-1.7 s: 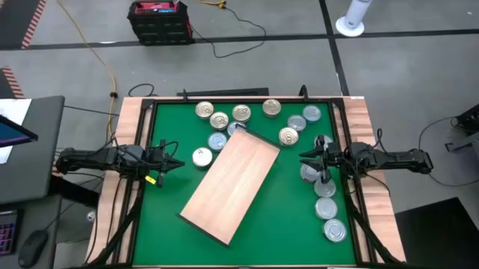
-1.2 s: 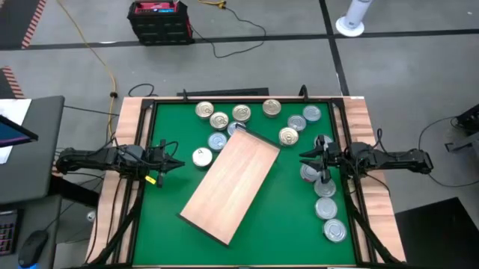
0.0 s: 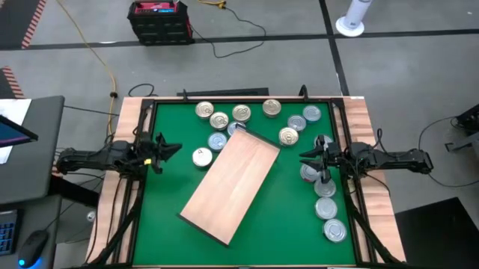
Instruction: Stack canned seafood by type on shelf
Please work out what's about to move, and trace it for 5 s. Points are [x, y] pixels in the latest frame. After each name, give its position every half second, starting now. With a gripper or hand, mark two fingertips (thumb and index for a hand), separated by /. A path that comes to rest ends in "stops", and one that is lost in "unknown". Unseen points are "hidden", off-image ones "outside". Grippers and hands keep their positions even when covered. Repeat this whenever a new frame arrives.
gold-lidded seafood can: [288, 137] [288, 137] [288, 137] [288, 137] [288, 137] [288, 137] [288, 137] [288, 137] [286, 140] [289, 143] [293, 146]
robot's left gripper: [183, 146]/[183, 146] [175, 131]/[175, 131] [166, 119]/[166, 119] [170, 121]/[170, 121] [184, 128]/[184, 128] [192, 129]/[192, 129] [194, 117]/[194, 117] stops
robot's right gripper: [299, 161]/[299, 155] [308, 151]/[306, 146] [327, 142]/[322, 138] [305, 131]/[305, 131] [308, 117]/[310, 117] [298, 132]/[300, 132] [299, 138]/[305, 137] [295, 138]/[300, 138] [296, 138]/[296, 138] [300, 138]/[300, 138] [300, 140]/[304, 138]

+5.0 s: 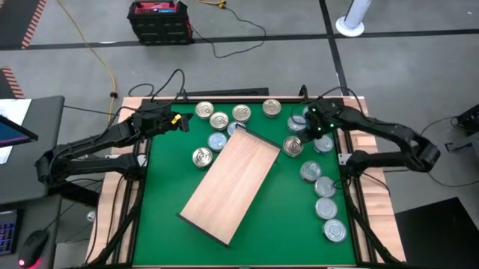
gold-lidded seafood can: [293, 146] [299, 140] [302, 137] [302, 138] [302, 138] [302, 138] [299, 134] [278, 123] [257, 147] [250, 158] [246, 165]
robot's left gripper: [193, 114]/[193, 114] [194, 115]/[194, 115] [194, 115]/[194, 115] [193, 112]/[194, 113] [192, 112]/[195, 113] [193, 113]/[195, 114] [193, 113]/[195, 114] [193, 112]/[195, 112] [198, 108]/[199, 108] [198, 108]/[199, 109] [207, 118]/[208, 119]
robot's right gripper: [300, 140]/[304, 138] [304, 140]/[306, 139] [311, 133]/[314, 132] [301, 133]/[309, 127] [299, 139]/[311, 131] [298, 142]/[308, 135] [298, 143]/[303, 135] [281, 131]/[280, 119] [262, 155]/[259, 144] [257, 168]/[252, 152] [262, 163]/[259, 143]

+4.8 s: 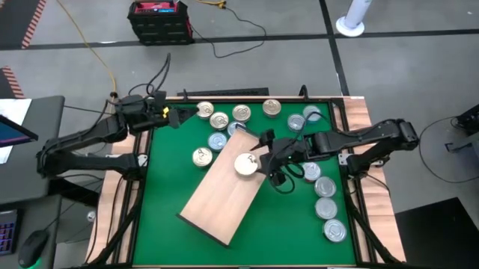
gold-lidded seafood can: [246, 165] [246, 165] [246, 163] [246, 151] stops
robot's left gripper: [200, 111]/[201, 112] [217, 133]/[219, 134] [218, 137]/[219, 138] [216, 136]/[217, 138] [212, 128]/[214, 130] [209, 118]/[211, 120] [205, 107]/[207, 109] stops
robot's right gripper: [256, 169]/[251, 148] [261, 163]/[259, 145] [245, 178]/[241, 161] [250, 160]/[248, 143] [275, 129]/[282, 114] [286, 117]/[296, 109] [279, 108]/[289, 102] [279, 107]/[288, 101] [286, 114]/[294, 108] [278, 108]/[286, 103] [285, 116]/[292, 110]

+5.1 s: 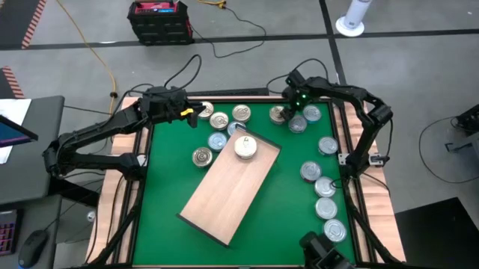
gold-lidded pink-label can: [278, 115] [281, 120] [284, 121] [287, 114] stops
silver can: [297, 124] [299, 126] [301, 127] [307, 131] [311, 134] stops
robot's left gripper: [204, 105]/[206, 107] [204, 105]/[206, 107] [204, 105]/[206, 107] [203, 105]/[206, 107] [203, 105]/[206, 107] [206, 110]/[208, 112] [205, 115]/[207, 118] stops
robot's right gripper: [285, 118]/[291, 112] [284, 120]/[290, 114] [289, 121]/[291, 119] [300, 118]/[301, 118] [295, 104]/[299, 101] [283, 113]/[296, 105] [283, 112]/[296, 106] [284, 117]/[297, 112] [285, 122]/[289, 118] [286, 120]/[287, 117] [291, 119]/[291, 102]

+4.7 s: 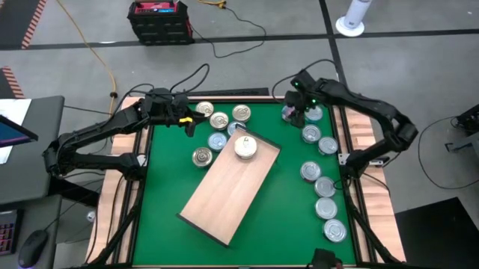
gold-lidded pink-label can: [289, 113] [289, 113] [289, 113] [285, 116] [280, 122] [281, 121] [285, 122] [293, 120] [298, 122] stops
hand on the right: outside outside outside outside outside outside [305, 267]/[307, 256] [310, 266]/[311, 250] [315, 267]/[323, 254] [316, 268]/[323, 259] outside
robot's right gripper: [289, 117]/[291, 105] [290, 113]/[294, 99] [289, 115]/[294, 105] [277, 122]/[282, 117] [272, 125]/[270, 113] [277, 130]/[276, 118] [282, 132]/[277, 120] [292, 126]/[286, 115] [301, 128]/[296, 116] [295, 114]/[296, 100] [316, 117]/[324, 106]

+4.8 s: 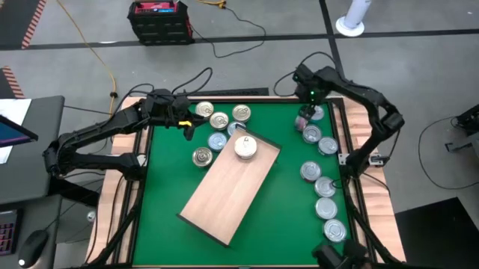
gold-lidded pink-label can: [301, 123] [299, 121] [298, 120] [297, 119] [296, 118] [293, 117] [279, 121] [256, 137] [246, 147] stops
robot's left gripper: [205, 119]/[206, 122] [205, 119]/[206, 122] [205, 119]/[206, 122] [204, 120]/[206, 123] [204, 120]/[206, 123] [204, 120]/[206, 123] [208, 115]/[210, 117] [213, 111]/[214, 113] [218, 125]/[219, 127] [224, 131]/[225, 134] [232, 131]/[233, 133]
robot's right gripper: [312, 113]/[319, 102] [308, 115]/[314, 104] [291, 104]/[295, 92] [289, 116]/[297, 108] [295, 125]/[303, 116] [291, 127]/[294, 120] [281, 123]/[283, 111] [256, 145]/[255, 133] [251, 153]/[249, 141] [252, 154]/[250, 140] [255, 156]/[252, 144]

